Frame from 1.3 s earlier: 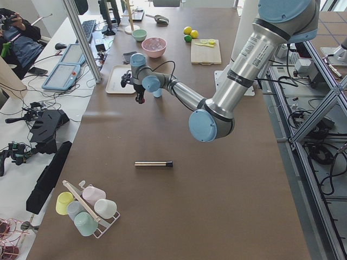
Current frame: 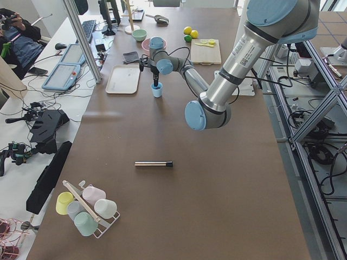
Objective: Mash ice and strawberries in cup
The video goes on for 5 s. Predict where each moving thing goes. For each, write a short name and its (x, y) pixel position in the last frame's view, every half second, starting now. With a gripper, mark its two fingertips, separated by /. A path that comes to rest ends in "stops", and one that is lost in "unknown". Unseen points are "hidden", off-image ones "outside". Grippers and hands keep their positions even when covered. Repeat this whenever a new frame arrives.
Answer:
steel muddler with black tip: (154, 164) (154, 164) (154, 164) (154, 164) (154, 164) (154, 164) (145, 147) (132, 121) (119, 95) (124, 82) (134, 71)
robot's left gripper: (156, 87)/(156, 79) (142, 110)/(143, 102) (136, 150)/(138, 140) (139, 163)/(141, 152) (142, 169)/(144, 159) (144, 167)/(145, 162) (145, 166)/(145, 162) (139, 148)/(140, 144) (111, 98)/(114, 95) (105, 50)/(108, 47) (128, 43)/(131, 41)

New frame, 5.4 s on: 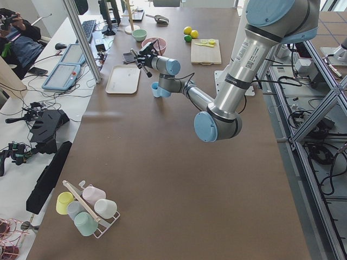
steel muddler with black tip: (141, 63) (142, 65) (143, 67) (145, 70) (141, 76) (136, 83) (136, 99) (145, 130) (154, 162) (156, 168) (156, 168)
robot's left gripper: (135, 59)/(138, 56) (142, 68)/(145, 65) (147, 68)/(150, 65) (139, 64)/(143, 61) (143, 69)/(146, 67) (129, 65)/(132, 63) (128, 103)/(130, 99) (143, 153)/(145, 149) (144, 166)/(146, 160) (120, 163)/(126, 147) (117, 176)/(123, 158)

